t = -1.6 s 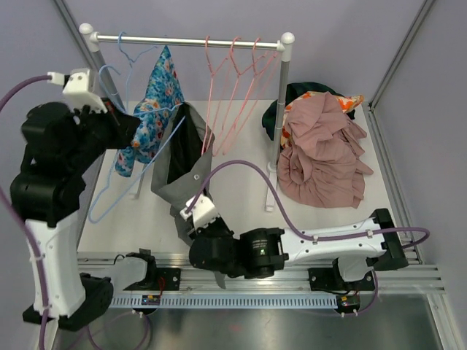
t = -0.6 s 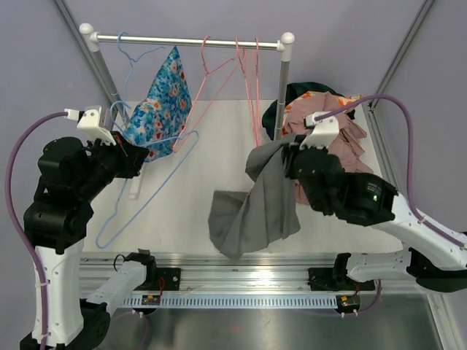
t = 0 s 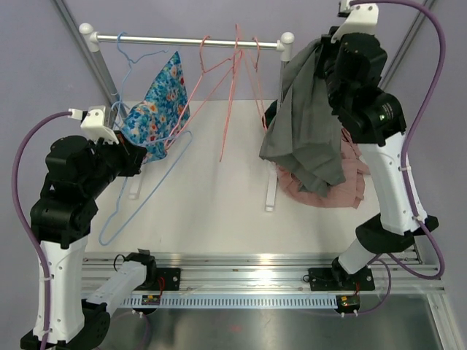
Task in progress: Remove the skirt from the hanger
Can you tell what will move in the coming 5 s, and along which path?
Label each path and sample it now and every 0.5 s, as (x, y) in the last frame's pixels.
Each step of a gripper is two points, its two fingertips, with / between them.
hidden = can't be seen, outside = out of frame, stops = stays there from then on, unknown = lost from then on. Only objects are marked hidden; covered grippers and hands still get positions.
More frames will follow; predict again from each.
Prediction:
grey skirt: (304, 122) (309, 136) (312, 146) stops
blue floral skirt: (154, 114) (152, 117) (151, 119) (158, 115) (162, 112) (160, 114) (156, 116) (156, 103) (157, 104) (152, 120) (146, 136)
blue wire hanger: (140, 169) (132, 150) (131, 122) (161, 94) (180, 86) (181, 93) (182, 94) (187, 91) (196, 93) (189, 96) (188, 101)
blue wire hanger: (140, 96) (137, 97) (136, 98) (142, 95) (147, 93) (145, 95) (141, 95) (134, 85) (133, 85) (135, 98) (135, 113)
pink wire hanger: (199, 92) (198, 91) (199, 91) (200, 90) (203, 91) (210, 95) (211, 96) (218, 95) (228, 97) (221, 98) (217, 98)
pink wire hanger: (232, 93) (231, 93) (230, 91) (233, 89) (235, 91) (236, 96) (239, 98) (245, 96) (255, 97) (250, 99) (242, 97)
pink wire hanger: (255, 92) (249, 91) (252, 89) (251, 87) (251, 91) (254, 97) (259, 98) (260, 96) (268, 97) (266, 99) (261, 100)
white and silver clothes rack: (188, 117) (188, 117) (188, 117) (189, 115) (189, 115) (188, 116) (188, 117) (194, 115) (200, 117) (196, 119) (188, 120)
robot's left gripper: (146, 148)/(146, 148) (129, 141)/(130, 141) (128, 101)/(128, 101) (162, 66)/(162, 66) (193, 77)/(195, 77) (145, 70)/(168, 70) (102, 80)/(126, 75) (116, 83)/(125, 81) (124, 87)/(125, 87) (133, 77)/(133, 77) (139, 89)/(139, 89)
robot's right gripper: (326, 48)/(326, 48) (326, 98)/(329, 99) (304, 132)/(327, 140) (306, 148)/(328, 154) (303, 155)/(325, 160) (304, 157)/(326, 162) (301, 160)/(323, 165) (300, 162)/(322, 166) (300, 161)/(322, 165) (307, 141)/(329, 144) (301, 144)/(322, 144)

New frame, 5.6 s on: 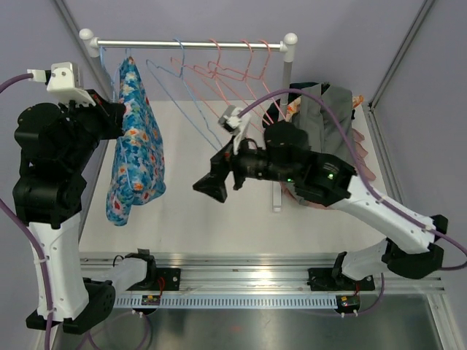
blue floral skirt: (136, 144) (152, 149) (141, 149) (215, 226) (263, 222) (304, 169) (315, 135) (315, 125) stops
blue wire hanger: (186, 98) (194, 98) (185, 98) (186, 96) (181, 98) (188, 97) (193, 99) (188, 98) (194, 98) (180, 100) (200, 95)
blue wire hanger: (120, 124) (131, 128) (129, 124) (127, 115) (129, 125) (139, 137) (141, 132) (143, 95) (160, 96) (160, 96) (165, 95)
pink wire hanger: (212, 93) (226, 98) (210, 97) (212, 97) (213, 99) (218, 99) (220, 100) (217, 100) (224, 99) (215, 98) (224, 95)
pink wire hanger: (239, 95) (252, 97) (240, 101) (236, 98) (236, 99) (239, 99) (246, 100) (244, 101) (251, 97) (243, 98) (252, 96)
pink wire hanger: (263, 96) (270, 96) (261, 100) (254, 98) (250, 97) (253, 98) (262, 100) (263, 100) (268, 98) (264, 98) (270, 95)
robot's left gripper: (123, 104)/(123, 104) (131, 110)/(131, 110) (131, 111)/(131, 111) (120, 87)/(120, 87) (129, 121)/(129, 121) (140, 133)/(140, 133) (143, 135)/(143, 135) (144, 87)/(144, 87) (158, 81)/(163, 80) (125, 109)/(156, 105) (133, 189)/(159, 185)
robot's right gripper: (195, 184)/(212, 159) (156, 193)/(177, 169) (152, 178)/(152, 178) (219, 234)/(219, 234) (268, 174)/(268, 174) (320, 109)/(320, 109) (333, 67)/(333, 67) (288, 139)/(311, 144) (291, 147)/(313, 152) (310, 137)/(336, 142) (312, 182)/(330, 184)

